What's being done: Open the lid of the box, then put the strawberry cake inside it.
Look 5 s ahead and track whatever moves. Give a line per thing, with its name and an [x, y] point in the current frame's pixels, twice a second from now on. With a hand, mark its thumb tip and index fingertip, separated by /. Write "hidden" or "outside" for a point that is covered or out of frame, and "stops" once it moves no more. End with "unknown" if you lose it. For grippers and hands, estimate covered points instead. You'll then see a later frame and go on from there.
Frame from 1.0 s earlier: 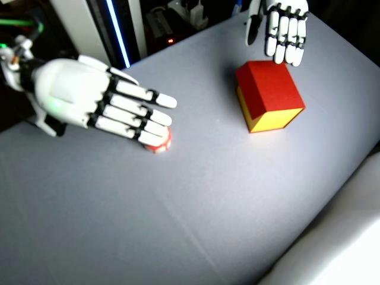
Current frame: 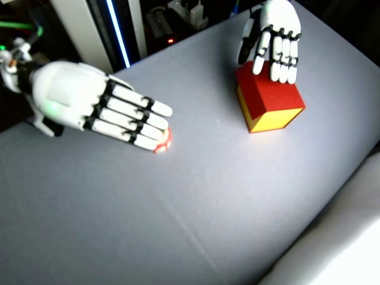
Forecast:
yellow box with red lid: [269, 97] [269, 97] [270, 97] [276, 97] [285, 96] [289, 97] [283, 101] [278, 105] stops
left robot hand: [134, 90]/[172, 112] [133, 90]/[171, 112] [133, 90]/[170, 113] [133, 91]/[169, 113] [133, 92]/[169, 114] [134, 95]/[171, 117] [138, 103]/[177, 124] [142, 111]/[184, 131] [151, 119]/[172, 134] [185, 96]/[208, 108] [251, 68]/[269, 76]
right robot hand: [240, 64]/[256, 74] [245, 60]/[271, 70] [250, 57]/[286, 66] [271, 52]/[304, 54] [302, 47]/[324, 38] [312, 44]/[331, 31] [291, 44]/[317, 38] [270, 43]/[303, 46] [261, 39]/[292, 43] [264, 39]/[292, 44] [275, 34]/[309, 38]

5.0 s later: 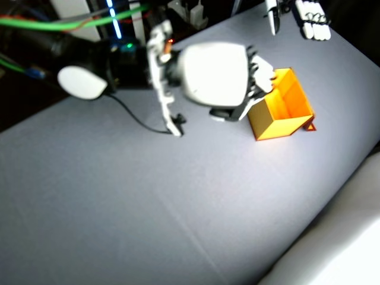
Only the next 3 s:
strawberry cake: hidden [273, 74] [284, 79] [278, 90] [269, 100] stops
left robot hand: [251, 68]/[269, 76] [288, 58]/[309, 55] [298, 65]/[318, 66] [298, 65]/[321, 64] [294, 54]/[329, 53] [255, 44]/[300, 54] [173, 49]/[226, 61]
right robot hand: [275, 34]/[309, 38] [273, 32]/[306, 39] [270, 36]/[305, 44] [270, 37]/[306, 45] [270, 36]/[306, 44] [270, 33]/[308, 37] [271, 28]/[313, 21]

